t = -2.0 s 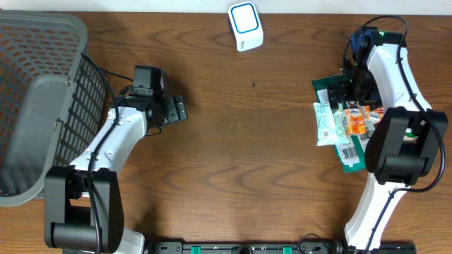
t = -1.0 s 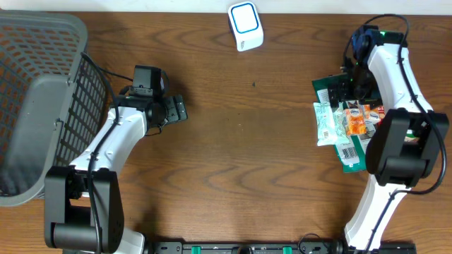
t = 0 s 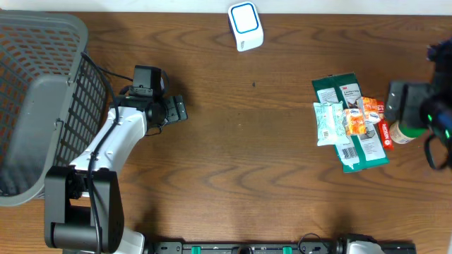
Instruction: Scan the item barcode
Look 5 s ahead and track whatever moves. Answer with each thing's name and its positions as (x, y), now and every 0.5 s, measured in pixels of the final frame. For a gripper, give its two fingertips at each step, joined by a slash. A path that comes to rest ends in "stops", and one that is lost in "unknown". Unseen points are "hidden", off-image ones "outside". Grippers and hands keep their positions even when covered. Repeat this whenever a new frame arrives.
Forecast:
robot's left gripper: (154, 116)/(183, 109) (154, 116)/(183, 109) (154, 116)/(183, 109) (154, 116)/(183, 109) (154, 116)/(183, 109) (154, 116)/(183, 109) (154, 116)/(183, 109) (154, 116)/(183, 109) (154, 116)/(183, 109) (145, 97)/(177, 90) (88, 110)/(133, 111)
robot's right gripper: (388, 86)/(442, 89) (417, 130)/outside (417, 178)/outside (394, 192)/outside (393, 155)/outside (350, 137)/(398, 134) (328, 141)/(366, 140) (325, 144)/(361, 144) stops

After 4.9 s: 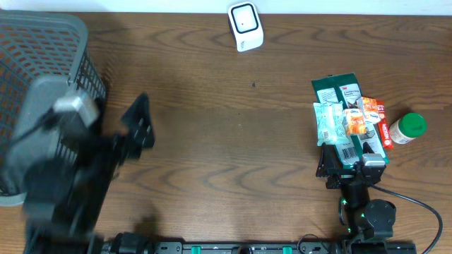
robot's left gripper: (99, 96)/(142, 95) (65, 157)/(110, 152) (33, 167)/(86, 173) (58, 150)/(105, 158) (98, 137)/(133, 134) (115, 146)/(149, 143) (116, 144)/(152, 145) stops

